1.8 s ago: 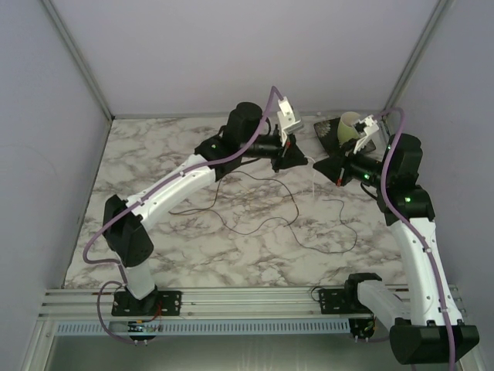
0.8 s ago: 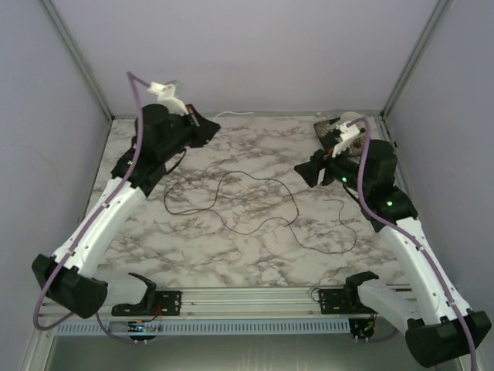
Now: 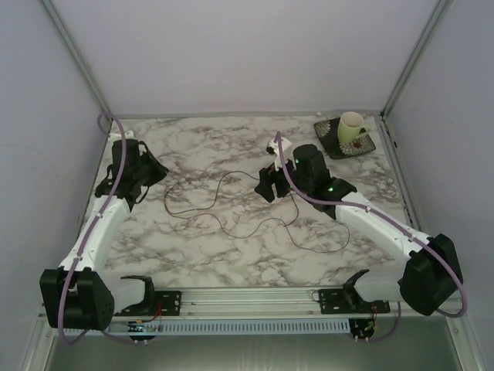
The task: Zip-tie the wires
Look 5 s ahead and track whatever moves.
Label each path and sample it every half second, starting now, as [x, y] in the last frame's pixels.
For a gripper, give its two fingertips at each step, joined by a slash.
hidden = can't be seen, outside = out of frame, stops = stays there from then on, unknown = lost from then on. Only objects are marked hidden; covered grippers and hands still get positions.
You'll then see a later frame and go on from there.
bundle of thin wires: [258, 213] [258, 213] [258, 213] [258, 213] [258, 213] [258, 213] [258, 213] [259, 214] [262, 214] [266, 215] [269, 216]
robot's left gripper: [167, 170]/[167, 169] [164, 194]/[165, 193] [157, 205]/[171, 198] [158, 199]/[175, 193] [166, 200]/[169, 199] [166, 200]/[167, 200] [164, 200]/[164, 200] [164, 200]/[164, 200] [164, 201]/[165, 201] [183, 209]/[183, 209] [185, 220]/[185, 219]
robot's right gripper: [255, 189]/[268, 178] [247, 197]/[260, 184] [248, 196]/[261, 183] [232, 200]/[243, 182] [221, 203]/[230, 183] [206, 210]/[208, 188] [203, 213]/[203, 192] [208, 218]/[210, 197] [216, 216]/[219, 200] [236, 220]/[238, 211] [248, 216]/[255, 199]

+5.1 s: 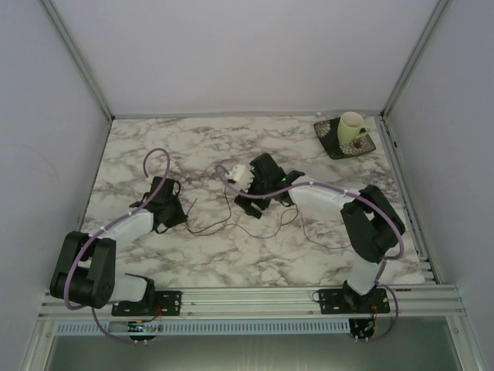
robot's left gripper: [185, 220]/[185, 219] [184, 220]/[184, 220] [183, 220]/[184, 220] [183, 220]/[183, 220] [182, 213]/[183, 213] [183, 210]/[184, 210] [171, 210]/[188, 204] [161, 182]/[186, 173] [162, 175]/[187, 168] [165, 177]/[190, 171] [166, 175]/[191, 170]
robot's right gripper: [247, 213]/[255, 196] [264, 187]/[277, 172] [273, 192]/[282, 184] [290, 198]/[290, 198] [324, 199]/[324, 199] [323, 197]/[335, 193] [333, 171]/[353, 173] [324, 164]/[340, 168] [316, 148]/[330, 155] [314, 151]/[326, 159] [315, 154]/[323, 160]

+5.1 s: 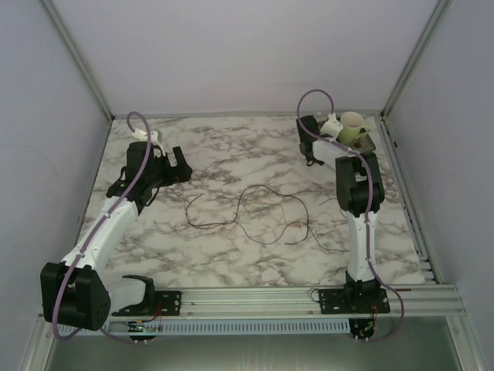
white zip tie: hidden hidden hidden hidden hidden hidden hidden hidden hidden [234, 155] [240, 175]
robot's left gripper: [166, 174]/[191, 169] [167, 171]/[192, 167] [174, 163]/[193, 161] [177, 155]/[199, 151] [191, 134]/[206, 128] [213, 134]/[226, 129] [225, 139]/[238, 135] [230, 141]/[241, 137] [239, 136]/[239, 136] [229, 133]/[230, 133] [235, 148]/[235, 148]
robot's right gripper: [315, 154]/[323, 160] [316, 156]/[321, 159] [314, 163]/[314, 163] [306, 152]/[307, 152] [289, 126]/[290, 126] [250, 136]/[251, 136] [241, 141]/[241, 140] [238, 143]/[239, 143] [237, 143]/[238, 142] [244, 151]/[260, 141] [270, 158]/[292, 143]

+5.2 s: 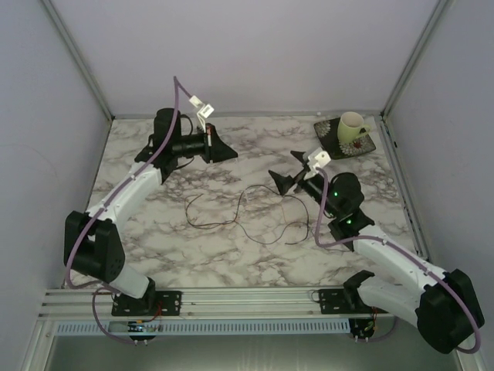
white zip tie: [243, 183] [245, 190] [249, 192] [250, 188] [244, 187] [243, 187] [241, 188] [240, 187] [238, 180] [230, 166] [224, 159]
robot's left gripper: [237, 154]/[237, 154] [241, 162]/[241, 162] [247, 168]/[247, 169] [240, 161]/[244, 171] [243, 153]/[244, 165] [247, 156]/[248, 166] [249, 161]/[249, 163] [249, 161]/[249, 161] [248, 156]/[248, 157] [243, 136]/[243, 136] [233, 131]/[233, 131]
robot's right gripper: [269, 169]/[290, 151] [250, 181]/[262, 162] [238, 175]/[240, 172] [244, 174]/[244, 174] [237, 172]/[237, 172] [237, 171]/[237, 171] [235, 170]/[235, 169] [235, 170]/[236, 170] [241, 175]/[255, 159] [271, 173]/[297, 156] [282, 183]/[310, 164]

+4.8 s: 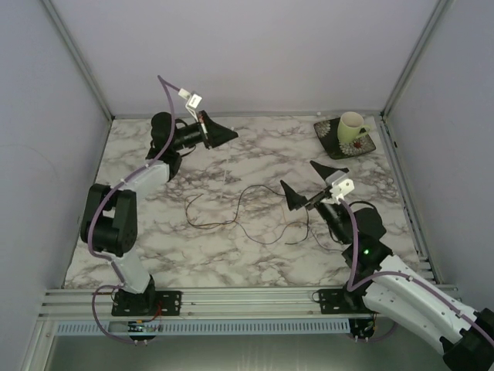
white zip tie: [227, 161] [218, 156] [221, 172] [216, 191] [214, 198] [213, 203] [213, 209] [215, 212] stops
robot's left gripper: [237, 133]/[237, 134] [227, 129]/[227, 130] [227, 146]/[227, 146] [224, 164]/[224, 164] [220, 168]/[220, 168] [219, 176]/[219, 176] [218, 183]/[219, 183] [221, 188]/[221, 188] [223, 189]/[223, 188] stops
robot's right gripper: [282, 179]/[310, 161] [280, 190]/[306, 170] [273, 194]/[297, 173] [268, 202]/[288, 178] [261, 213]/[276, 188] [244, 238]/[247, 217] [224, 239]/[222, 224] [218, 239]/[216, 229] [217, 239]/[214, 231] stops

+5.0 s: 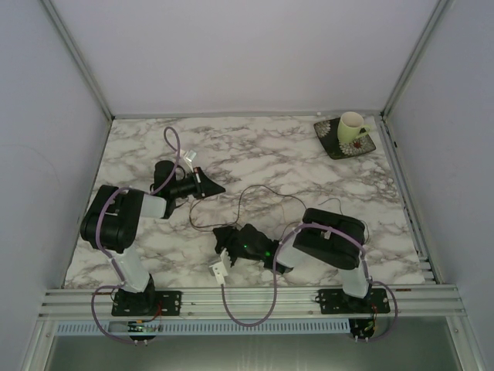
robot's right gripper: [215, 237]/[212, 231] [213, 236]/[210, 229] [210, 235]/[206, 229] [211, 232]/[208, 226] [208, 237]/[205, 231] [206, 236]/[205, 232] [205, 240]/[203, 237] [205, 239]/[205, 239] [205, 238]/[205, 238] [211, 228]/[211, 227] [218, 217]/[218, 217]

